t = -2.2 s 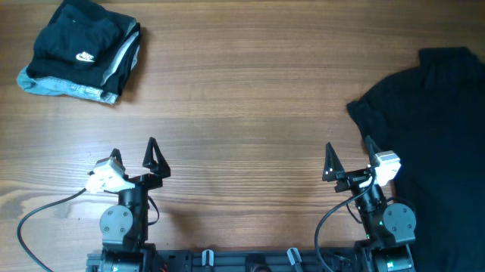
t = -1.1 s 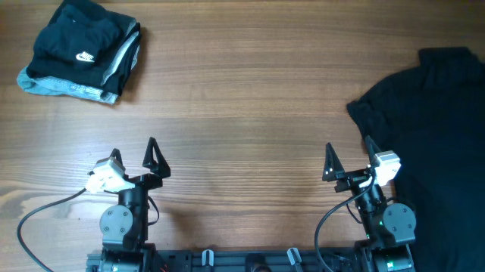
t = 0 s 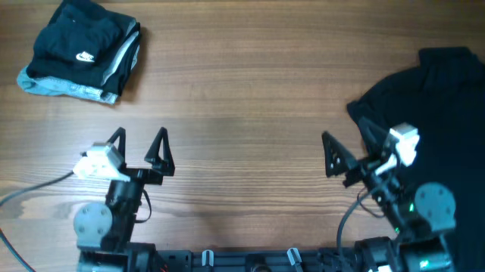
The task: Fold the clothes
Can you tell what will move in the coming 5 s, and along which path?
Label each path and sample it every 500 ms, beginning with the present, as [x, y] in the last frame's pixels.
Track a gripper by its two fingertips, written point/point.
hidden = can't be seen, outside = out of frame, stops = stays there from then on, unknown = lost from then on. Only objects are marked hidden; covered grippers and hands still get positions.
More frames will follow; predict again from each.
black T-shirt with white lettering: [455, 166] [455, 166] [454, 166] [448, 162] [364, 173] [345, 176] [290, 160] [234, 150] [212, 152] stops
plain black shirt: [449, 159] [449, 159] [449, 159] [449, 159] [449, 159] [449, 159] [449, 159] [449, 159] [449, 159] [454, 159] [459, 159]
robot's left gripper: [122, 130]/[161, 130] [151, 121]/[186, 113] [155, 127]/[189, 118] [156, 124]/[189, 115] [140, 97]/[178, 91] [243, 118]/[268, 129] [233, 113]/[233, 113] [86, 99]/[86, 99] [108, 104]/[128, 97] [142, 110]/[166, 105] [140, 114]/[168, 109]
robot's right gripper: [316, 142]/[354, 126] [338, 72]/[376, 77] [361, 99]/[379, 107] [388, 74]/[388, 74] [251, 133]/[273, 124] [313, 106]/[345, 115] [312, 110]/[344, 121] [323, 108]/[357, 121] [349, 104]/[352, 105] [389, 112]/[390, 112] [339, 108]/[355, 118]

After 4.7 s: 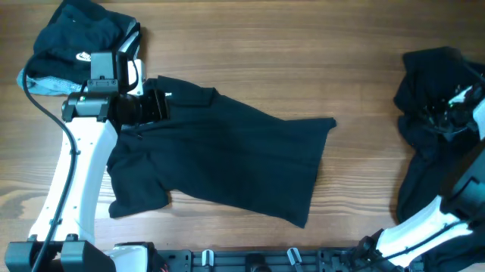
black T-shirt with white lettering: [212, 152] [212, 152] [253, 128] [257, 125] [258, 124] [255, 118] [254, 116] [258, 118] [264, 121] [269, 123] [253, 115]
robot's left gripper: [141, 112]/[168, 107] [140, 113]/[168, 108] [142, 110]/[170, 105] [187, 74]/[209, 78] [201, 72]/[204, 72] [165, 11]/[193, 9] [156, 82]/[167, 80] [147, 38]/[147, 38] [156, 76]/[173, 72] [156, 85]/[180, 82] [157, 77]/[158, 77]
robot's right gripper: [420, 107]/[428, 118] [324, 117]/[341, 126] [369, 35]/[374, 38] [339, 72]/[365, 84] [326, 84]/[353, 94] [326, 83]/[355, 93] [336, 137]/[366, 154] [335, 132]/[367, 149] [346, 177]/[358, 187] [385, 166]/[399, 181] [386, 136]/[401, 152]

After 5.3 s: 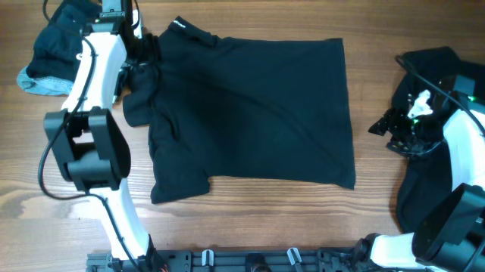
black T-shirt with white lettering: [243, 110] [243, 110] [245, 113] [247, 116] [248, 116] [248, 114] [249, 112] [250, 115] [250, 107] [251, 99] [252, 96]
robot's left gripper: [134, 62]/[159, 58] [110, 112]/[138, 104] [133, 160]/[158, 149] [174, 206]/[174, 206] [170, 206]/[170, 206] [169, 201]/[170, 201] [168, 168]/[168, 168] [168, 171]/[169, 171] [170, 151]/[170, 151] [165, 126]/[165, 125] [169, 113]/[171, 112]
robot's right gripper: [370, 129]/[388, 143] [349, 164]/[352, 167] [356, 156]/[366, 165] [358, 139]/[375, 153] [351, 158]/[369, 178] [362, 167]/[363, 167] [352, 159]/[370, 178] [349, 186]/[351, 190] [347, 160]/[347, 161] [359, 140]/[359, 141] [359, 124]/[367, 138]

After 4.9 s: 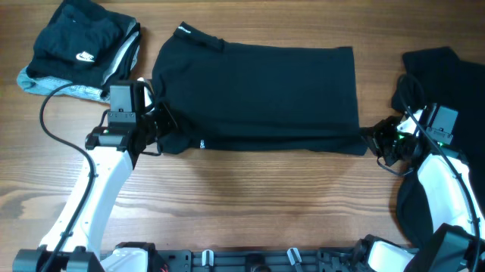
robot's left gripper: [171, 117]/[171, 116] [173, 127]/[183, 122] [186, 126]/[197, 122] [201, 93]/[201, 93] [228, 92]/[229, 92] [201, 117]/[220, 113] [227, 97]/[240, 96] [150, 130]/[170, 121] [147, 134]/[150, 133] [171, 130]/[171, 130] [147, 131]/[154, 129]
robot's right gripper: [363, 130]/[364, 131] [353, 138]/[367, 153] [354, 137]/[368, 152] [354, 136]/[368, 151] [354, 136]/[368, 151] [354, 136]/[368, 151] [354, 136]/[368, 151] [353, 137]/[368, 152] [354, 138]/[369, 155] [351, 143]/[367, 159] [350, 150]/[356, 157]

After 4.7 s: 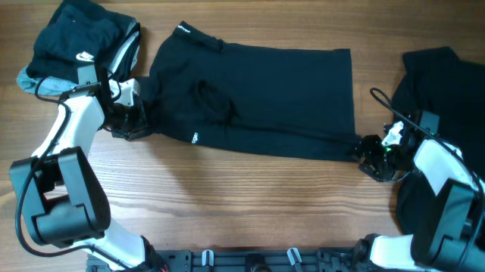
black T-shirt with white lettering: [246, 97] [246, 97] [245, 97] [241, 99] [236, 101] stops
robot's left gripper: [153, 124]/[154, 124] [140, 135]/[153, 131] [126, 136]/[144, 126] [138, 137]/[138, 137] [112, 137]/[122, 126] [163, 108]/[180, 105] [215, 115]/[217, 115] [221, 108]/[233, 110] [221, 109]/[221, 109] [202, 109]/[211, 107] [190, 105]/[203, 102]
robot's right gripper: [349, 150]/[361, 163] [352, 154]/[355, 157] [352, 153]/[356, 157] [352, 153]/[356, 157] [349, 152]/[356, 160] [353, 128]/[360, 133] [347, 129]/[355, 134] stops

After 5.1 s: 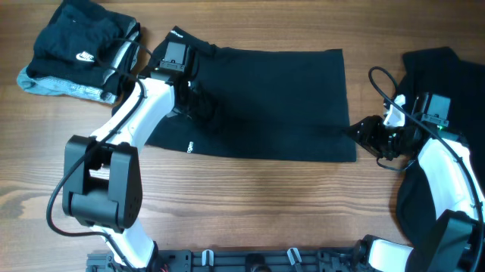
robot's left gripper: [188, 108]/[199, 104] [198, 110]/[209, 107] [192, 118]/[200, 115] [228, 112]/[232, 111] [192, 95]/[215, 90] [202, 80]/[222, 79] [232, 125]/[232, 125] [166, 34]/[181, 30] [147, 74]/[170, 67] [139, 134]/[153, 126] [149, 142]/[149, 142]
robot's right gripper: [346, 130]/[355, 136] [346, 130]/[355, 136] [346, 130]/[355, 136] [346, 130]/[355, 136] [346, 130]/[355, 136] [346, 130]/[355, 136] [346, 130]/[355, 136] [362, 85]/[377, 90] [348, 121]/[366, 133] [340, 139]/[358, 154] [339, 145]/[348, 154]

